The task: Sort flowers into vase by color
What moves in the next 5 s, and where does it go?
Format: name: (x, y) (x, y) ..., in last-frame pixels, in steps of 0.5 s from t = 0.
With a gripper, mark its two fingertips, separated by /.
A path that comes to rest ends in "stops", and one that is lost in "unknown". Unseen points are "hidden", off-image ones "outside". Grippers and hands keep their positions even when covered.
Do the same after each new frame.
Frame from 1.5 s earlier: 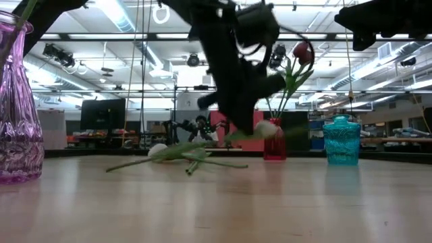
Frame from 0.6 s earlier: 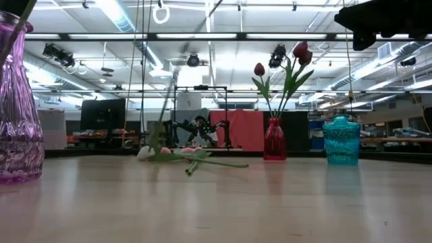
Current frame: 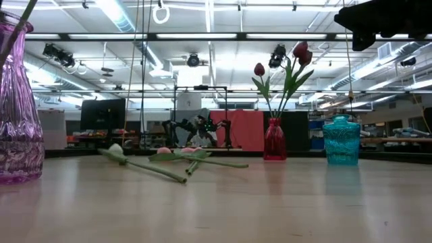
white tulip: hidden hidden (65, 5) (10, 3) (13, 3) (21, 5) (18, 9) (6, 12) (6, 27) (8, 41) (11, 41)
robot's right gripper: (339, 14)/(334, 19) (338, 14)/(333, 19) (337, 32)/(333, 36) (337, 28)/(334, 33) (335, 30)/(332, 35) (335, 30)/(332, 35) (335, 30)/(332, 35) (335, 30)/(332, 35) (332, 33)/(329, 38) stops

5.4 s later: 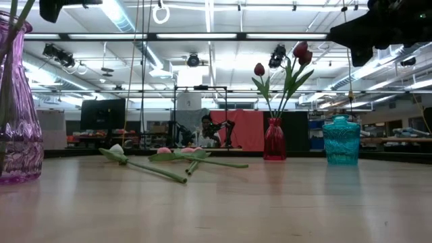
white tulip: (137, 164) (137, 164) (137, 164) (137, 164) (137, 164) (138, 166) (179, 127) (207, 82) (210, 79) (213, 76) (214, 73)
pink tulip: (192, 159) (192, 159) (192, 159) (192, 159) (192, 159) (192, 159) (208, 150) (211, 155) stops
robot's left gripper: (104, 2)/outside (126, 46)/(130, 42) (130, 94)/(132, 94) (140, 127)/(137, 127) (132, 149)/(119, 152) (126, 164)/(117, 166) (159, 124)/(159, 124) (182, 86)/(182, 87) (188, 80)/(188, 80) (197, 72)/(196, 72) (199, 71)/(199, 71)
robot's right gripper: (330, 33)/(327, 38) (320, 32)/(318, 37) (314, 46)/(311, 50) (309, 53)/(307, 57) (303, 58)/(300, 62) (299, 60)/(296, 65) (298, 67)/(295, 72) (293, 49)/(291, 54) (267, 58)/(265, 66) (248, 81)/(250, 87) (249, 86)/(250, 87)

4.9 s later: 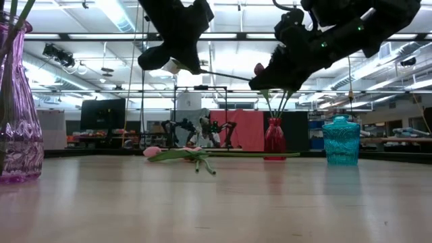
white tulip: (213, 74) (215, 71) (221, 49) (236, 35) (250, 21) (265, 7) (263, 6) (260, 5) (238, 6) (204, 7) (164, 6)
robot's left gripper: (198, 71)/(198, 72) (206, 67)/(203, 73) (224, 78)/(228, 79) (240, 27)/(245, 20) outside (249, 3)/outside outside outside outside outside outside
robot's right gripper: (249, 85)/(250, 87) (251, 88)/(252, 88) (254, 68)/(254, 68) (259, 27)/(260, 28) (256, 20)/(256, 21) (258, 11)/(258, 11) (258, 12)/(258, 13) (257, 13)/(258, 14) (263, 0)/(264, 7) outside outside

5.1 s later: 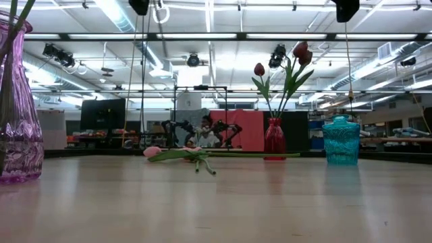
white tulip: (154, 5) (90, 5) (48, 5) (29, 6) (22, 12) (16, 17) (13, 28) (12, 34) stops
robot's right gripper: outside outside/(297, 1) outside/(292, 7) outside/(292, 7) outside/(292, 8) outside/(292, 8) outside/(290, 10) outside/(290, 7) outside/(290, 7) (278, 17)/(279, 28) (241, 53)/(246, 60)

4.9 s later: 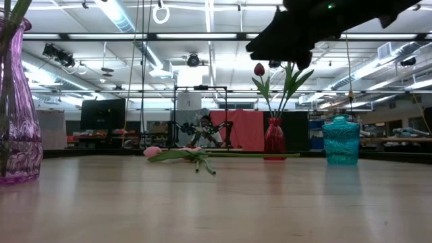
pink tulip: (211, 155) (211, 155) (211, 155) (211, 155) (211, 155) (211, 155) (211, 155) (211, 155) (212, 136) (214, 113) (212, 84)
robot's left gripper: outside (135, 16)/(133, 12) (144, 51)/(144, 48) (143, 59)/(142, 55) (139, 65)/(139, 62) (131, 71)/(130, 68) (129, 79)/(129, 77) (130, 78)/(129, 76) (130, 79)/(129, 77) (130, 79)/(129, 77) (136, 61)/(136, 58)
robot's right gripper: (246, 49)/(250, 57) (232, 70)/(236, 77) (231, 70)/(236, 76) (231, 70)/(235, 77) (226, 83)/(233, 88) (212, 95)/(219, 101) (210, 119)/(216, 120) (211, 148)/(217, 147) (216, 156)/(222, 155) (225, 158)/(226, 158) (225, 70)/(225, 70)

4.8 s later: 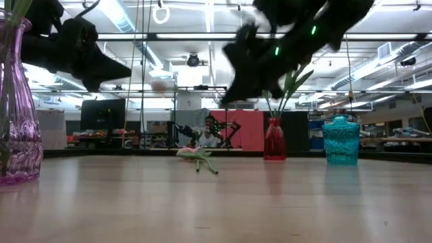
pink tulip: (215, 99) (209, 61) (204, 30) (199, 28) (194, 31) (190, 38) (184, 59) (190, 62) (203, 66) (211, 64) (246, 49)
pink tulip: (193, 157) (193, 157) (193, 157) (193, 157) (193, 157) (193, 157) (193, 157) (193, 157) (193, 157) (197, 158) (212, 159)
pink tulip: (205, 159) (205, 159) (205, 159) (205, 159) (205, 159) (205, 159) (205, 159) (205, 159) (205, 159) (210, 159) (231, 159)
robot's left gripper: (131, 74)/(131, 72) (148, 66)/(149, 64) (174, 31)/(173, 27) (196, 24)/(195, 15) (200, 33)/(200, 32) (196, 55)/(196, 55) (187, 66)/(187, 66) (194, 69)/(194, 69) (204, 75)/(203, 75) (203, 71)/(201, 66) (177, 60)/(173, 54)
robot's right gripper: (221, 100)/(222, 101) (218, 52)/(218, 53) (201, 37)/(202, 38) (197, 31)/(198, 32) (195, 37)/(197, 41) (208, 44)/(214, 51) (207, 29)/(213, 37) (200, 8)/(205, 18) (195, 17)/(198, 22) (199, 24)/(199, 24) (227, 12)/(227, 13)

